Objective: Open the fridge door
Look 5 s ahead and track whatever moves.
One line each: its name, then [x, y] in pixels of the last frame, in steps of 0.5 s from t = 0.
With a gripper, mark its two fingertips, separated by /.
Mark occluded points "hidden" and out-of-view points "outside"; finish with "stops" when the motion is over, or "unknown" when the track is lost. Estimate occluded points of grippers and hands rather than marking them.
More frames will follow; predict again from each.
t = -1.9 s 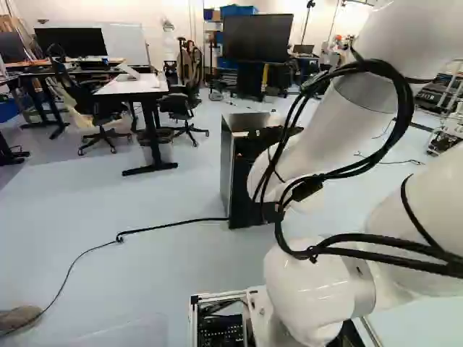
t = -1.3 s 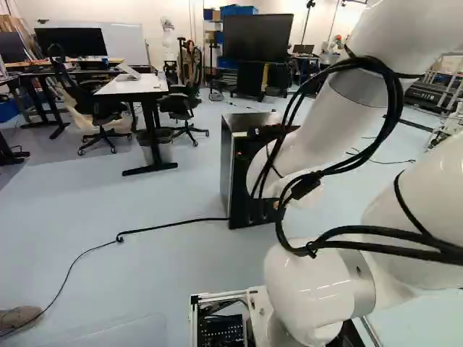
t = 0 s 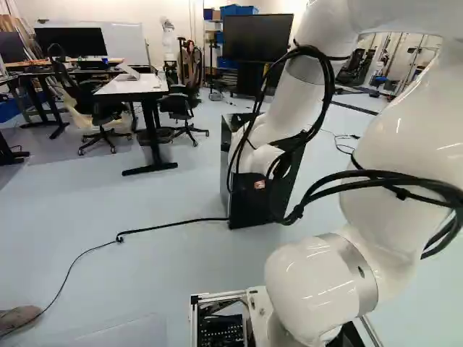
robot gripper: [248, 142]/[273, 140] [243, 138]/[265, 142] [239, 136]/[258, 143] [237, 134]/[252, 145] [236, 133]/[245, 148] [237, 133]/[239, 150] stops

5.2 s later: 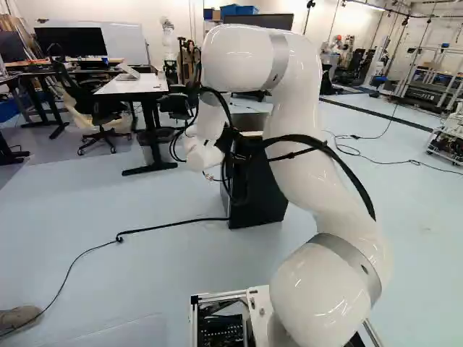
black mini fridge door: [263, 179] [263, 179] [263, 179] [263, 179] [263, 179] [263, 179] [264, 181] [266, 186] [268, 189] [271, 193] [278, 198]
robot gripper: [238, 130]/[238, 148] [238, 130]/[238, 148] [238, 130]/[238, 148] [240, 130]/[240, 148] [244, 130]/[244, 148] [247, 131]/[246, 149] [253, 136]/[252, 153] [262, 144]/[260, 161] [271, 150]/[269, 167] [282, 157]/[279, 174] [297, 163]/[293, 181]

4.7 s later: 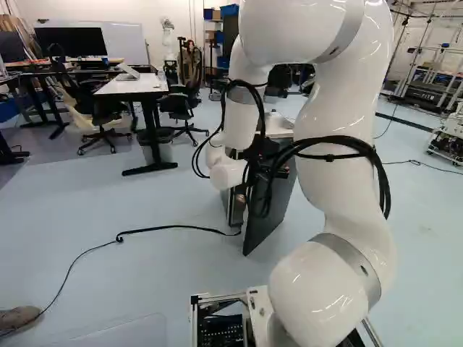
black mini fridge door: [273, 195] [281, 199] [290, 203] [302, 204] [310, 204] [318, 201] [325, 199] [328, 197] stops
black strap with cord: [116, 241] [117, 241] [121, 242] [129, 248] [134, 254] [140, 261] [146, 269] [149, 272] stops
robot gripper: [288, 160]/[285, 177] [302, 166]/[299, 183] [318, 169]/[314, 187] [332, 169]/[327, 187] [339, 165]/[335, 183] [345, 159]/[341, 177] [350, 154]/[346, 171] [349, 154]/[344, 171] [344, 157]/[340, 175] [338, 160]/[334, 178] [331, 160]/[329, 179]

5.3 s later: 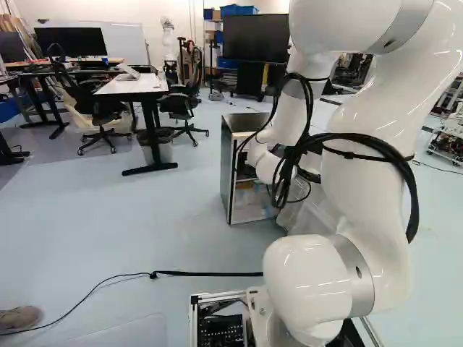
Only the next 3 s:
robot gripper: [329, 159]/[328, 179] [326, 158]/[327, 177] [317, 154]/[325, 172] [305, 150]/[321, 165] [287, 148]/[312, 155] [279, 148]/[306, 151] [274, 148]/[303, 148]

